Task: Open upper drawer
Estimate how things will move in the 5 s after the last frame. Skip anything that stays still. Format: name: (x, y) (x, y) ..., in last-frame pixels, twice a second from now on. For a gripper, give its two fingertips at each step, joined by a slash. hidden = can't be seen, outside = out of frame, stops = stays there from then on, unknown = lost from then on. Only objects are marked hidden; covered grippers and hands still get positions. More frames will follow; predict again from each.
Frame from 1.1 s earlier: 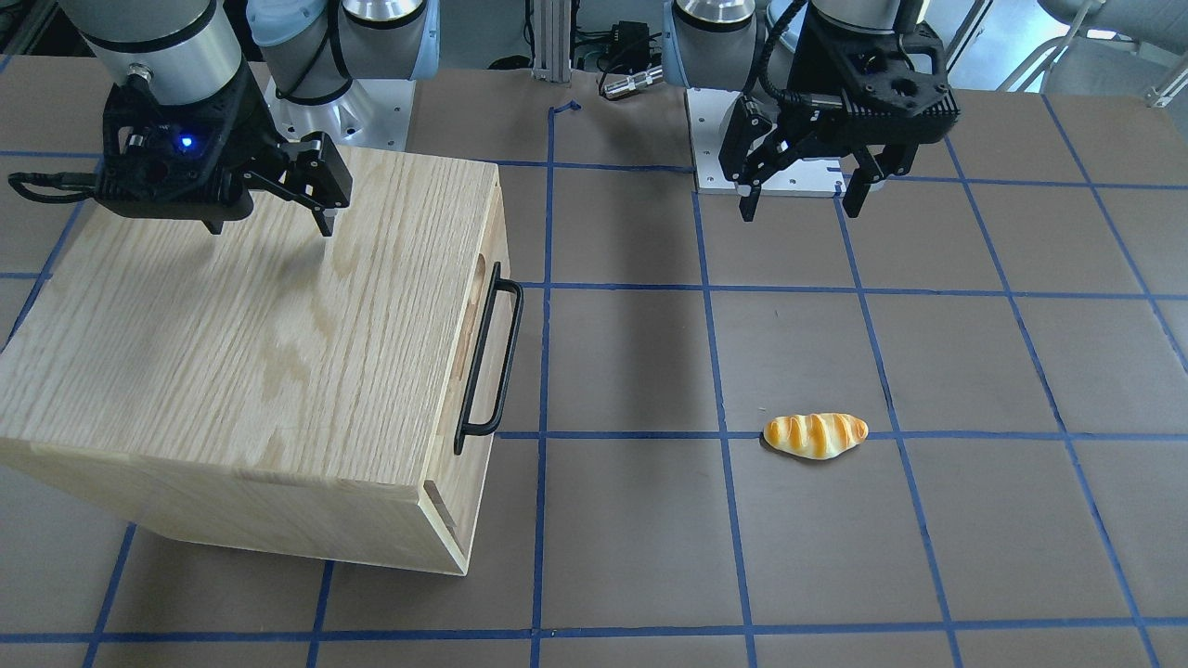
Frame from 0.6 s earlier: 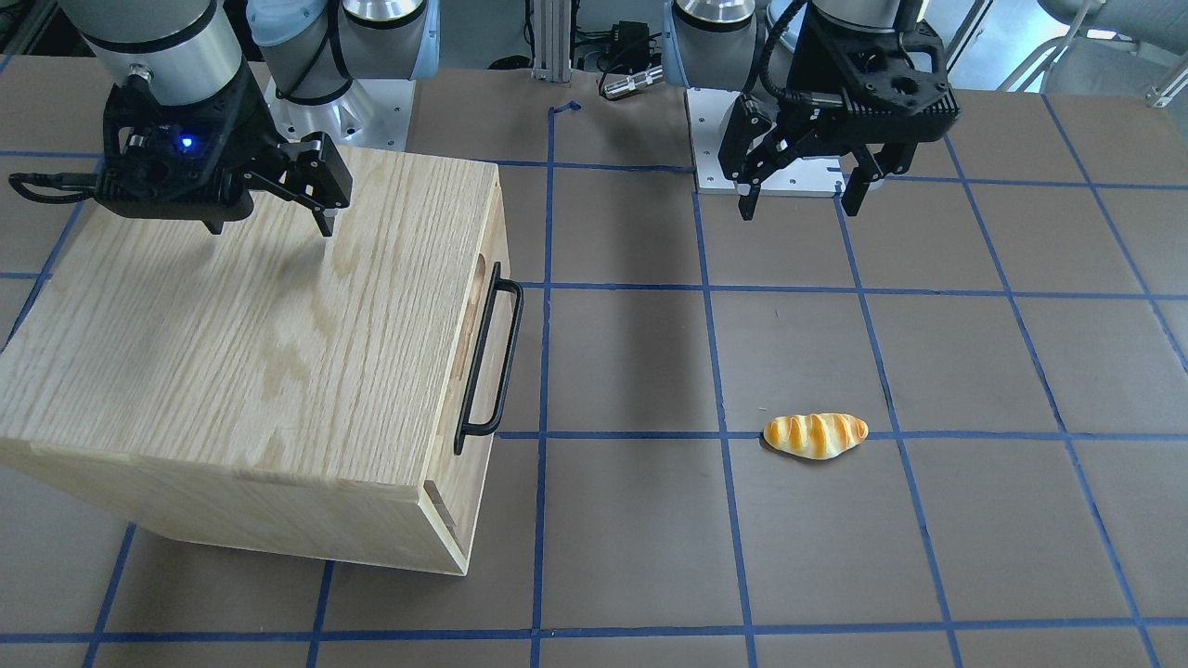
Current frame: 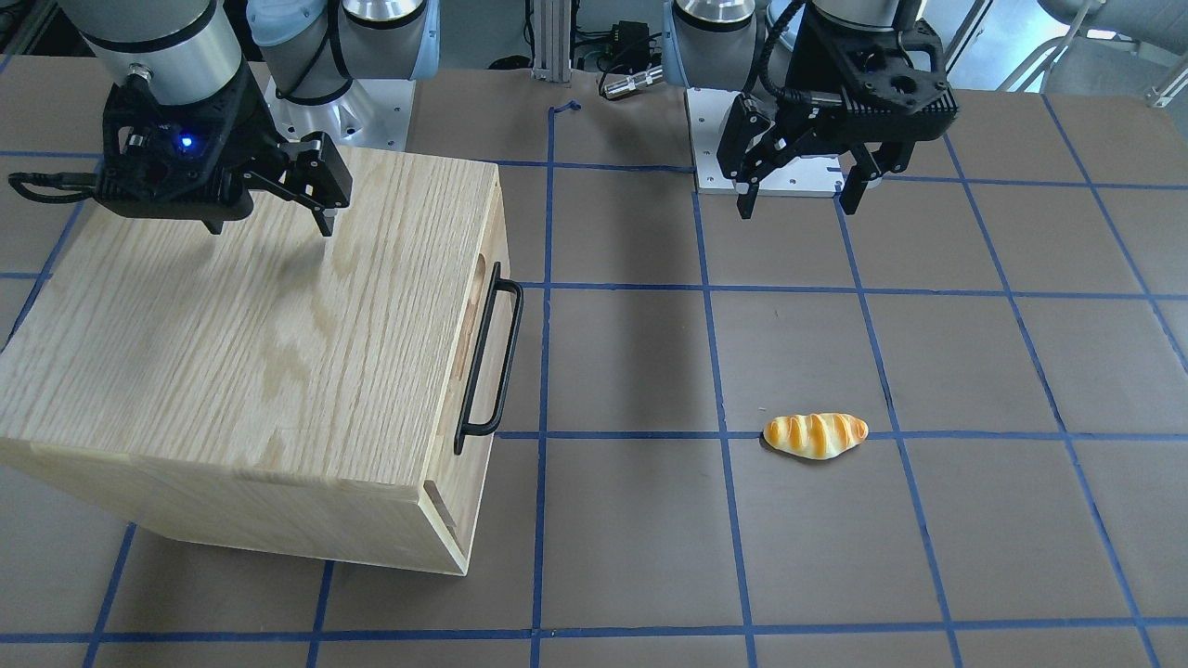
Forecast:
wooden upper drawer with black handle: (312, 353) (312, 353) (312, 353) (312, 353) (312, 353) (323, 354) (346, 356) (369, 358) (438, 363) (507, 369) (566, 373)
robot's left gripper: (840, 211)/(746, 216) (838, 214)/(744, 219) (774, 262)/(687, 258) (677, 330)/(599, 315) (601, 344)/(525, 321) (575, 358)/(500, 332) (580, 368)/(506, 341) (636, 378)/(561, 356) (730, 379)/(654, 367) (801, 374)/(727, 372) (829, 365)/(755, 367)

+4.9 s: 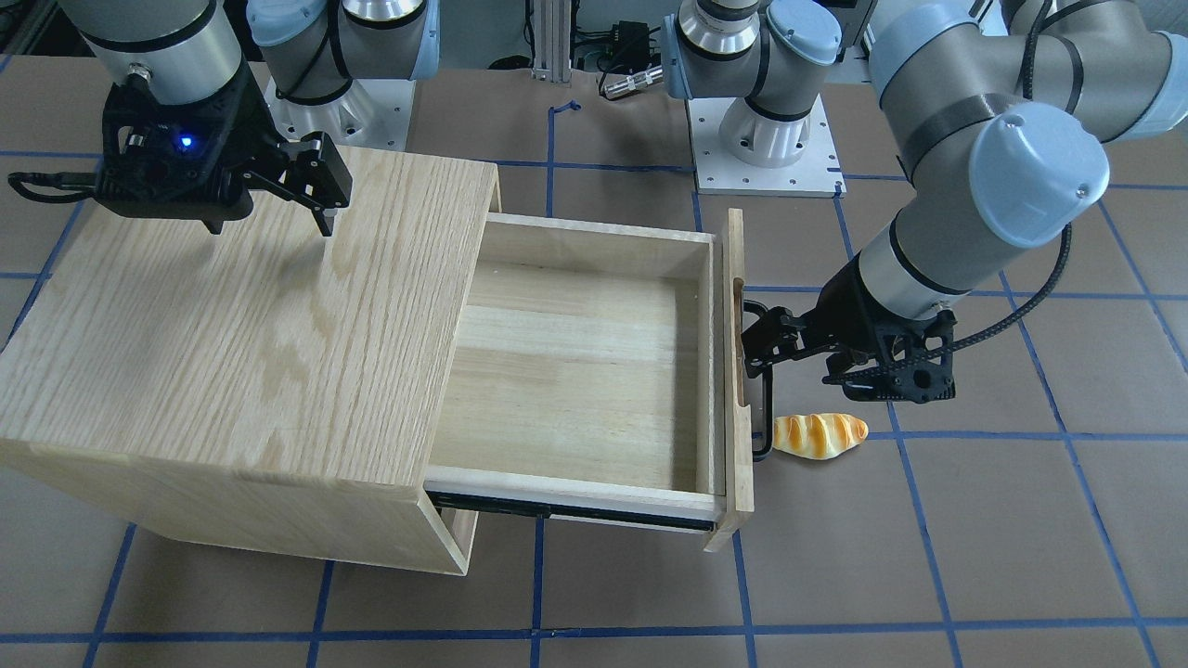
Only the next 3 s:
robot's left gripper: (826, 368)/(752, 369) (837, 341)/(760, 342) (870, 259)/(785, 260) (896, 175)/(808, 180) (912, 207)/(819, 213) (897, 220)/(801, 224) (892, 220)/(796, 223)

